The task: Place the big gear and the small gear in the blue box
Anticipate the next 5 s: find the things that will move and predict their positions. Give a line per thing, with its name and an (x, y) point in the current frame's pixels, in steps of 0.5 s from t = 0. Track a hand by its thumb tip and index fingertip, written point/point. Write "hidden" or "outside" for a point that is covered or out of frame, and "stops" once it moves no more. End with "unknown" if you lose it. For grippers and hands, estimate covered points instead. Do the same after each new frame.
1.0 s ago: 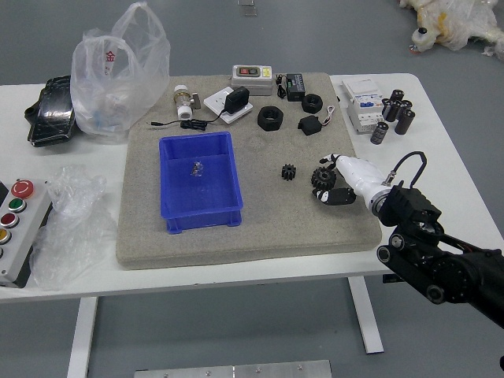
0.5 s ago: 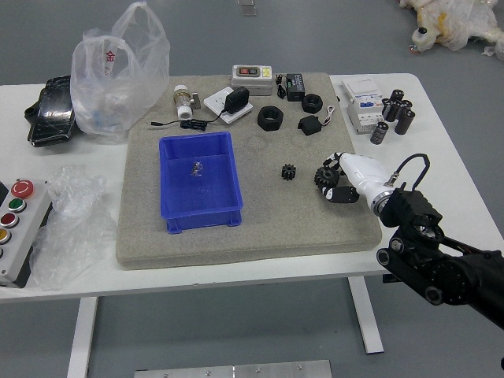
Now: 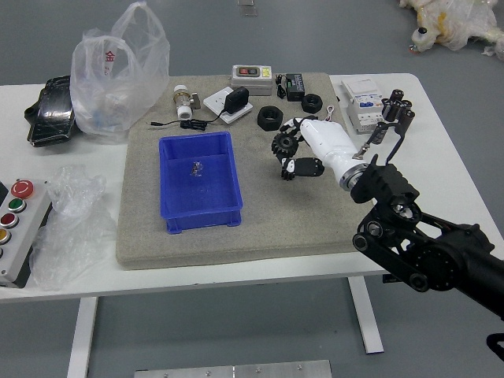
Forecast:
big black gear: (285, 146) (224, 161) (212, 176) (215, 166) stops
small black gear: (288, 172) hidden hidden (288, 172) (288, 172) (288, 169) (287, 163) (221, 146) (205, 170) (181, 210) (187, 209)
white five-fingered robot hand: (283, 160)/(280, 130) (226, 176)/(215, 146) (221, 185)/(208, 151) (262, 168)/(261, 126) (283, 178)/(284, 140) (282, 182)/(282, 150) (290, 173)/(283, 154) (229, 163)/(216, 134) (213, 181)/(200, 161) (216, 180)/(201, 144) (235, 132)/(227, 99)

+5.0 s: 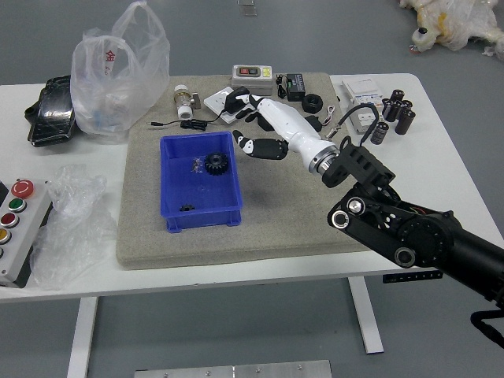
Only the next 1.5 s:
white five-fingered robot hand: (235, 132)/(227, 99) (302, 113)/(295, 87) (357, 140)/(348, 105) (373, 147)/(361, 111)

